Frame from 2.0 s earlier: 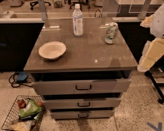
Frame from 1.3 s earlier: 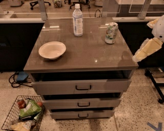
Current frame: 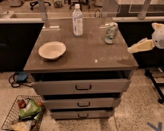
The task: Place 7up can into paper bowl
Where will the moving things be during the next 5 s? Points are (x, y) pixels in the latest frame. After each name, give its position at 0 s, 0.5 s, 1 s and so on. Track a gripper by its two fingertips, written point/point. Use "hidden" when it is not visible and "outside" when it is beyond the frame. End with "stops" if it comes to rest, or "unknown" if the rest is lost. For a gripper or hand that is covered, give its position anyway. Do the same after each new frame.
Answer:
7up can: (111, 33) (111, 33) (111, 33) (111, 33) (111, 33) (111, 33) (111, 33) (111, 33) (111, 33) (109, 33) (108, 32)
robot gripper: (129, 50)/(152, 24) (121, 49)/(144, 26) (113, 46)/(134, 27) (109, 45)/(129, 28) (107, 43)/(127, 28) (105, 41)/(125, 26) (105, 37)/(120, 25) (104, 34)/(115, 26) (104, 33)/(110, 26) (104, 32)/(107, 26) (102, 31)/(106, 25)

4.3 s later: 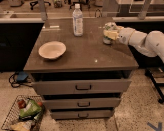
7up can: (110, 33) (109, 32) (103, 33) (94, 35) (86, 36) (70, 38) (57, 37) (52, 36) (52, 38) (52, 39) (52, 41)
robot gripper: (104, 32)/(108, 26) (103, 32)/(107, 25) (97, 33)/(100, 26) (88, 35)/(92, 26) (79, 37)/(83, 27) (62, 39)/(67, 28) (49, 39)/(54, 27) (44, 38)/(49, 26) (45, 39)/(49, 28) (45, 40)/(49, 30) (45, 41)/(49, 32)

